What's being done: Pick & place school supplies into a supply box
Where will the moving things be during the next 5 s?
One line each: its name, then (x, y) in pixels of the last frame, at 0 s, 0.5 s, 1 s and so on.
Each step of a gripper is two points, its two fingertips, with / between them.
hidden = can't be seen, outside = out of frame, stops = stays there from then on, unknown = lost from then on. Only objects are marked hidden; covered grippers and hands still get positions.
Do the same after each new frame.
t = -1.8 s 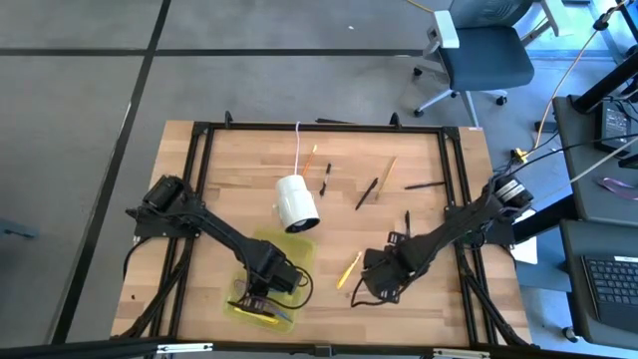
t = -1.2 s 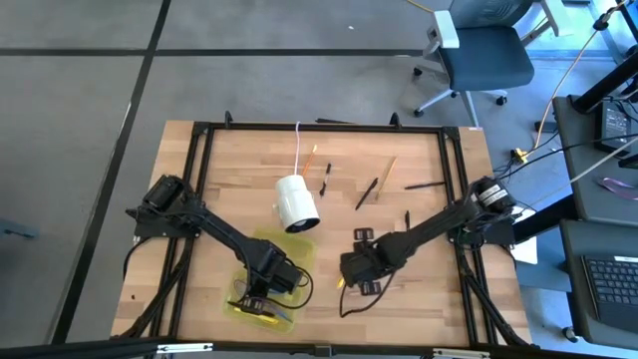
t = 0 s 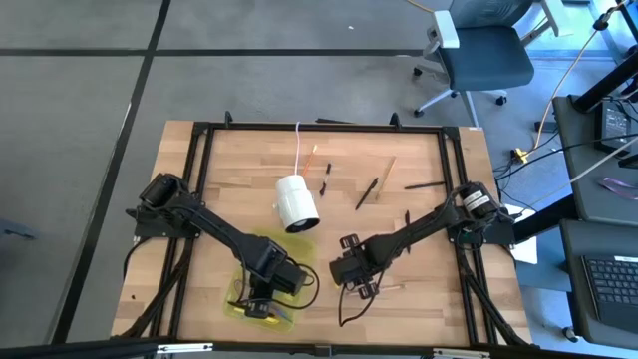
yellow pen: hidden hidden hidden hidden (297, 245) (295, 245) (294, 245) (293, 242) (292, 238) (283, 247) (272, 260)
robot's left gripper: (263, 295)/(262, 300) (270, 288)/(270, 292) (274, 256)/(274, 260) (292, 254)/(291, 258) (294, 243)/(292, 253) (295, 236)/(293, 247) (295, 241)/(291, 252) (295, 240)/(293, 249) (298, 235)/(297, 237) (297, 238)/(297, 240) (284, 261)/(283, 263)
robot's right gripper: (353, 275)/(350, 266) (352, 270)/(352, 269) (352, 271)/(352, 270) (328, 268)/(328, 266) (303, 252)/(303, 249) (297, 252)/(298, 250) (294, 249)/(294, 246) (293, 245)/(293, 243) (292, 243)/(293, 240) (301, 255)/(301, 247) (334, 254)/(338, 246)

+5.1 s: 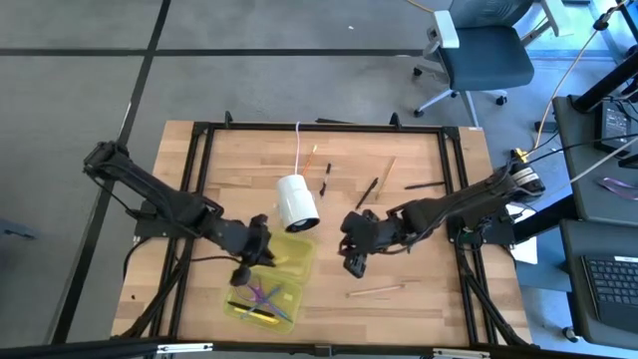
yellow pen: (270, 262) (253, 284) (253, 288) (252, 292) (253, 295) (256, 303) stops
black pen: (408, 231) (408, 231) (408, 231) (408, 231) (408, 231) (408, 231) (410, 232) (379, 234) (348, 235) (336, 233) (328, 229)
robot's left gripper: (275, 263)/(275, 265) (262, 284)/(262, 285) (260, 289)/(260, 291) (259, 291)/(259, 294) (258, 295)/(258, 299) (259, 295)/(259, 299) (273, 280)/(273, 285) (301, 265)/(301, 271) (320, 240)/(319, 248) (327, 238)/(325, 246) (327, 238)/(325, 245)
robot's right gripper: (340, 253)/(344, 245) (377, 240)/(383, 234) (383, 236)/(391, 231) (403, 232)/(411, 228) (404, 228)/(411, 226) (405, 228)/(412, 226) (406, 228)/(407, 228) (385, 230)/(386, 229) (341, 230)/(342, 229) (328, 236)/(328, 235) (324, 226)/(325, 225)

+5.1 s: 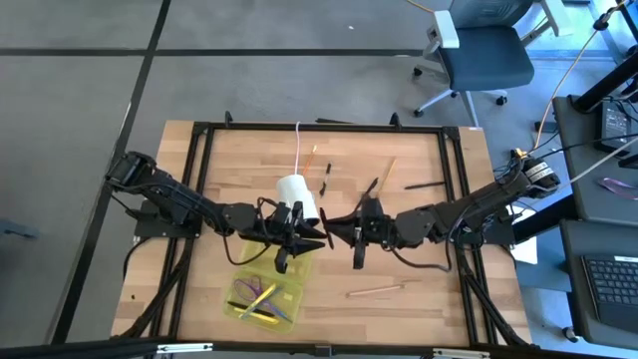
black pen: (327, 228) (324, 229) (322, 230) (310, 242) (281, 272) (272, 278) (267, 277) (265, 278) (264, 278) (264, 278) hidden
robot's left gripper: (327, 238)/(325, 244) (328, 228)/(327, 235) (328, 230)/(328, 232) (327, 240)/(326, 242) (289, 278)/(288, 280) (256, 287)/(255, 288) (256, 291)/(256, 293) (257, 291)/(257, 294) (265, 293)/(265, 297) stops
robot's right gripper: (324, 225)/(324, 223) (321, 225)/(321, 223) (318, 225)/(318, 223) (322, 238)/(323, 228) (359, 259)/(360, 246) (383, 277)/(386, 266) (404, 286)/(405, 273) (405, 292)/(406, 280) (400, 292)/(400, 280) stops

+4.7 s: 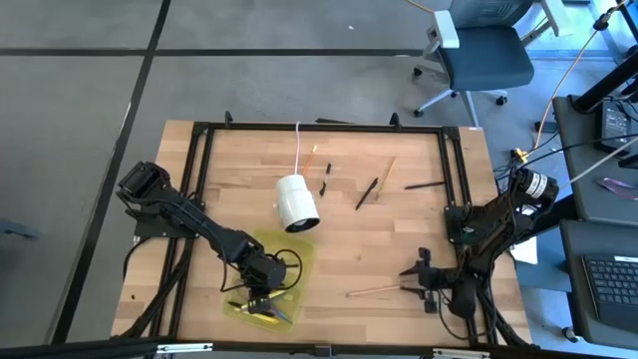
pink pencil: (376, 290) (376, 290) (376, 290) (374, 286) (374, 283) (375, 288) (361, 268) (345, 243) (316, 248) stops
robot's left gripper: (265, 295)/(265, 298) (265, 296)/(265, 298) (265, 296)/(265, 298) (263, 298)/(264, 300) (265, 306)/(266, 308) (290, 287)/(290, 289) (320, 266)/(321, 271) (335, 257)/(333, 266) (336, 250)/(334, 259) (333, 255)/(331, 260) (332, 257)/(332, 258)
robot's right gripper: (400, 288)/(399, 276) (396, 294)/(395, 282) (393, 289)/(393, 280) (393, 286)/(393, 282) (392, 287)/(392, 287) (394, 294)/(394, 294) (398, 261)/(398, 260) (371, 250)/(371, 249) (338, 258)/(338, 257) (336, 258)/(336, 258) (334, 262)/(337, 254)

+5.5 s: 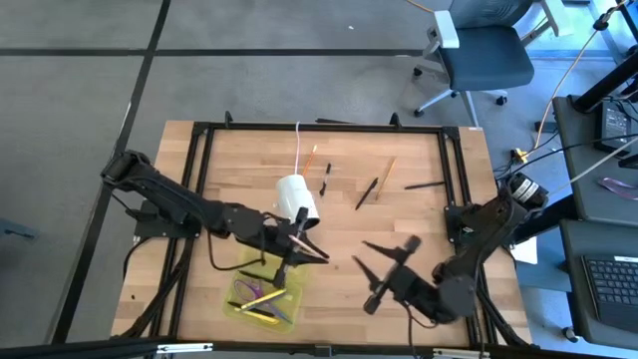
pink pencil: (308, 249) (273, 272) hidden hidden hidden hidden (258, 294) stops
robot's left gripper: (328, 258)/(328, 260) (278, 280)/(278, 281) (267, 293)/(266, 294) (256, 298)/(256, 299) (251, 283)/(251, 284) (256, 282)/(256, 283) (253, 291)/(253, 292) (245, 300)/(245, 301) (245, 299)/(245, 302) (251, 293)/(250, 296) (276, 253)/(277, 257)
robot's right gripper: (354, 254)/(363, 242) (367, 241)/(376, 231) (363, 230)/(372, 221) (363, 230)/(372, 221) (362, 230)/(371, 221) (361, 231)/(370, 222) (361, 232)/(370, 223) (361, 232)/(370, 223) (361, 232)/(370, 223) (354, 229)/(362, 219) (347, 222)/(352, 214)

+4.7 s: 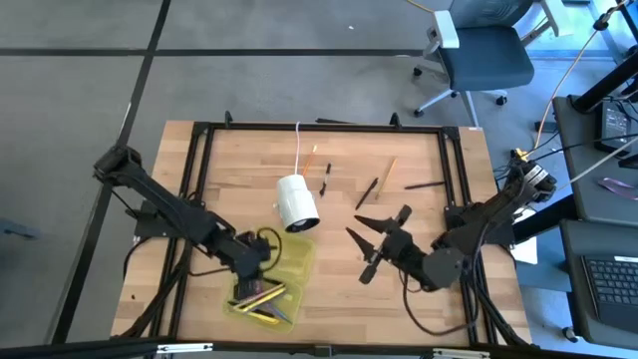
thin dark pencil: (425, 185) hidden (425, 185) (425, 185) (425, 185) (425, 185) (423, 191) (422, 197) (410, 210) (396, 224) (329, 241)
robot's left gripper: (262, 276)/(263, 279) (277, 251)/(277, 255) (283, 239)/(284, 242) (283, 238)/(284, 242) (283, 236)/(285, 240) (284, 235)/(285, 238) (284, 235)/(285, 238) (284, 234)/(285, 236) (284, 234)/(285, 236) (287, 239)/(288, 242) (300, 253)/(299, 260)
robot's right gripper: (347, 227)/(354, 216) (388, 201)/(395, 196) (408, 179)/(415, 173) (419, 190)/(425, 185) (408, 188)/(414, 183) (410, 191)/(415, 185) (412, 193)/(415, 187) (411, 193)/(412, 193) (405, 203)/(405, 203) (382, 219)/(383, 218) (320, 239)/(320, 237)

